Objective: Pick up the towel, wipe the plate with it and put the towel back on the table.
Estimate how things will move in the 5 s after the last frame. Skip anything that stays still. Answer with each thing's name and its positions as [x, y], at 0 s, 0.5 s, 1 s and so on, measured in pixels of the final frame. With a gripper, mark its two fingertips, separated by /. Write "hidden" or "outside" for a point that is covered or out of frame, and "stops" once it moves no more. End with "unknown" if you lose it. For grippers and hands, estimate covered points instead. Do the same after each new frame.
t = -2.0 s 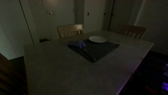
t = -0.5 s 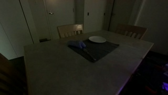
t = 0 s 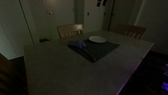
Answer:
gripper: [103, 5]/[98, 6] [93, 10]/[89, 10] [91, 10]/[87, 11] [88, 12]/[85, 12] [82, 16]/[79, 17] [77, 22]/[73, 23] [76, 22]/[73, 24] [76, 30]/[72, 32] [79, 35]/[75, 36] [78, 40]/[74, 42] [79, 41]/[74, 42]

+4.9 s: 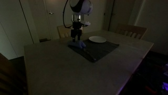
blue towel: [77, 44] [77, 44] [77, 44] [77, 44] [77, 41] [79, 37] [84, 34] [88, 34] [91, 37] [93, 38] [95, 39]
gripper: [79, 40]/[74, 42] [79, 41]/[75, 43] [78, 42]/[77, 43] [78, 43]/[77, 43] [77, 40]/[77, 40] [79, 34]/[79, 34] [86, 31]/[86, 31] [89, 33]/[89, 33] [91, 36]/[91, 37] [94, 38]/[94, 38] [97, 41]/[97, 41]

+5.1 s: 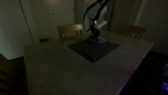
blue towel: [96, 39] [98, 39] [99, 39] [97, 38] [95, 37] [94, 37] [93, 38] [96, 39] [100, 39] [99, 38] [96, 38]
gripper: [97, 41]/[97, 41] [99, 41]/[99, 41] [100, 41]/[100, 41] [103, 40]/[103, 40] [101, 39]/[101, 39] [93, 38]/[93, 38] [91, 40]/[90, 40] [97, 41]/[97, 41] [101, 41]/[101, 41] [100, 40]/[99, 40] [95, 39]/[95, 39]

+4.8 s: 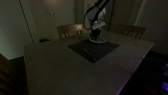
blue towel: [97, 38] [96, 39] [96, 39] [102, 40] [105, 40] [100, 39] [96, 38] [95, 39] [93, 37] [92, 34] [90, 32]
white plate: [98, 40] [98, 40] [98, 40] [100, 41] [101, 41] [101, 41] stops
gripper: [97, 39]/[97, 39] [94, 39]/[94, 40] [96, 41]/[96, 41] [105, 42]/[105, 42] [107, 41]/[106, 41] [101, 40]/[100, 40] [95, 40]/[95, 40] [94, 41]/[94, 41] [102, 41]/[102, 41] [100, 37]/[99, 37] [91, 30]/[90, 30]

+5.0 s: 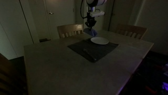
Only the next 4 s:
blue towel: [90, 32] [82, 29] [76, 31] [73, 37] [73, 42] [74, 43] [74, 41] [74, 42] [76, 44]
gripper: [91, 30]/[90, 30] [83, 26]/[83, 26] [75, 29]/[75, 29] [73, 36]/[72, 36] [74, 43]/[74, 43] [75, 43]/[74, 44] [75, 39]/[74, 39] [74, 40]/[74, 40] [77, 43]/[77, 43]

